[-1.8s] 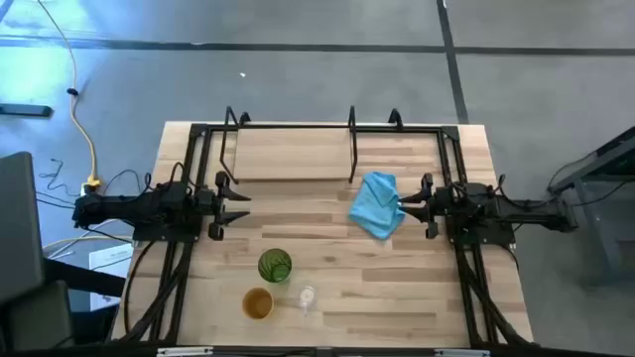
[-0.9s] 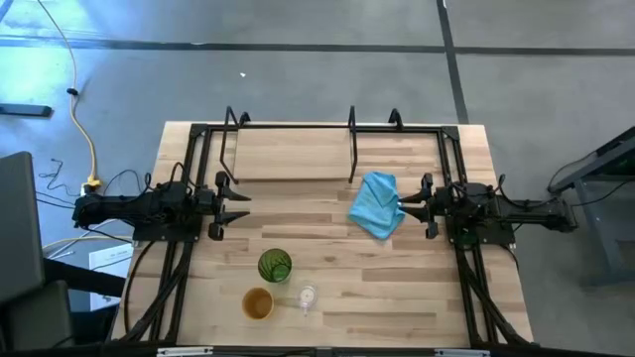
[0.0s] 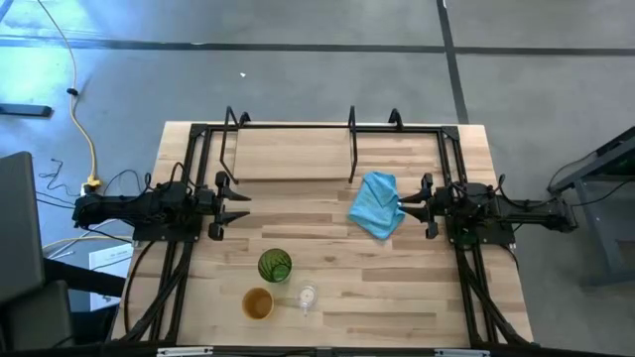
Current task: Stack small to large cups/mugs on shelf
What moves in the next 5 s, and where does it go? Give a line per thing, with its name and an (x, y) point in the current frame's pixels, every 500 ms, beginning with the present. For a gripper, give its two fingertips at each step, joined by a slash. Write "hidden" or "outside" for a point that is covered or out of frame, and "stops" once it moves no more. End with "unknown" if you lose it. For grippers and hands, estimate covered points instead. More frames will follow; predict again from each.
robot's left gripper: (251, 201)/(250, 213) (251, 199)/(250, 211) (250, 200)/(249, 211) (251, 200)/(249, 210) (246, 222)/(240, 232) (247, 219)/(242, 229) stops
robot's right gripper: (398, 207)/(397, 201) (398, 207)/(397, 201) (398, 206)/(398, 201) (398, 203)/(398, 198) (406, 215)/(404, 209) (412, 211)/(410, 204) (392, 218)/(390, 211) (340, 234)/(340, 228) (311, 251)/(310, 245) (309, 269)/(309, 263) (308, 274)/(309, 267)

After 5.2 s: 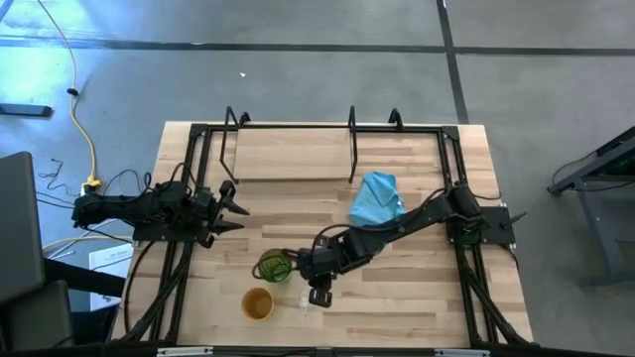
robot's left gripper: (249, 215)/(244, 226) (254, 219)/(249, 230) (255, 219)/(251, 230) (255, 219)/(251, 230) (255, 219)/(251, 230) (255, 219)/(251, 230) (255, 219)/(251, 230) (255, 219)/(251, 230) (255, 218)/(251, 229) (256, 207)/(255, 218) (256, 201)/(255, 213)
robot's right gripper: (309, 282)/(310, 275) (309, 280)/(310, 273) (309, 283)/(311, 273) (307, 287)/(309, 278) (305, 285)/(307, 276) (306, 286)/(307, 278) (307, 283)/(307, 283) (311, 282)/(311, 282) (312, 256)/(312, 256) (312, 215)/(312, 215) (320, 177)/(320, 177)

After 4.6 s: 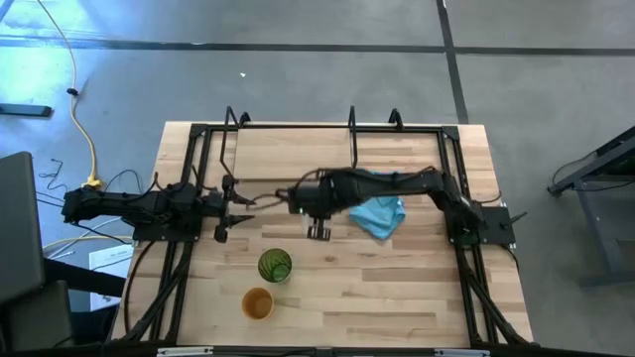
robot's left gripper: (256, 205)/(255, 216) (256, 200)/(255, 212) (256, 196)/(256, 208) stops
robot's right gripper: (314, 207)/(314, 207) (321, 169)/(321, 169) (322, 140)/(322, 140) (326, 129)/(326, 129) (326, 127)/(326, 127) (328, 130)/(328, 130) (328, 130)/(328, 130) (328, 131)/(328, 131) (327, 138)/(327, 138) stops

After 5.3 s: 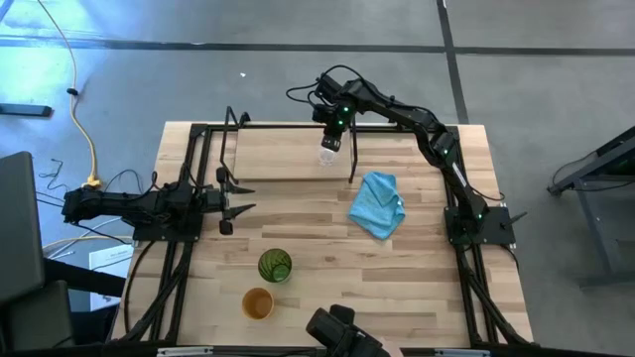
robot's left gripper: (255, 193)/(256, 204) (255, 193)/(256, 204) (255, 193)/(256, 204) (255, 193)/(256, 204) (255, 193)/(256, 204) (256, 201)/(255, 212) (244, 229)/(237, 239) (243, 229)/(235, 238) (243, 243)/(234, 254) (250, 260)/(242, 272) (251, 269)/(246, 282)
robot's right gripper: (326, 140)/(327, 138) (325, 140)/(326, 138) (325, 140)/(326, 138) (323, 135)/(324, 131) (323, 144)/(324, 139) (315, 160)/(316, 155) (313, 202)/(311, 196) (317, 241)/(313, 234) (320, 244)/(315, 237) (345, 234)/(339, 226) (341, 181)/(340, 171)

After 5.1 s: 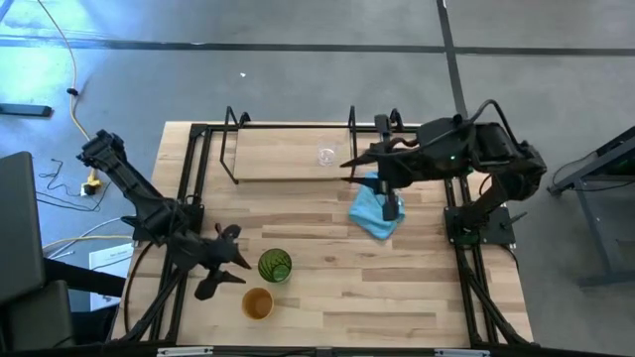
robot's left gripper: (251, 271)/(246, 283) (246, 276)/(245, 288) (246, 282)/(247, 294) (248, 283)/(249, 295) (248, 284)/(249, 295) (249, 287)/(250, 299) (251, 287)/(251, 299) (251, 286)/(252, 298) (255, 279)/(256, 291) (256, 284)/(256, 286) (254, 283)/(254, 283)
robot's right gripper: (340, 177)/(340, 167) (352, 154)/(354, 145) (366, 144)/(369, 135) (367, 143)/(371, 135) (366, 146)/(369, 137) (365, 147)/(368, 138) stops

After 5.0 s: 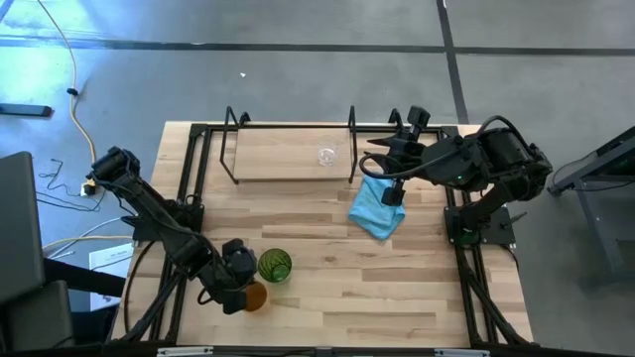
tall orange cup: (252, 297) (245, 288) (235, 268) (229, 248) (230, 222) (231, 201) (231, 181) (232, 172) (233, 185) (226, 195) (209, 194)
robot's left gripper: (254, 283)/(254, 283) (247, 273)/(247, 273) (236, 253)/(236, 253) (231, 232)/(231, 232) (225, 206)/(225, 206) (220, 185)/(220, 185) (217, 170)/(217, 170) (211, 153)/(211, 153) (220, 173)/(220, 173) (212, 179)/(212, 179) (191, 174)/(191, 174)
robot's right gripper: (364, 152)/(367, 143) (364, 153)/(367, 144) (365, 160)/(368, 151) (361, 183)/(361, 174) (353, 199)/(352, 189) (341, 224)/(337, 214) (336, 234)/(331, 225) (336, 234)/(331, 226) (337, 236)/(332, 228) stops

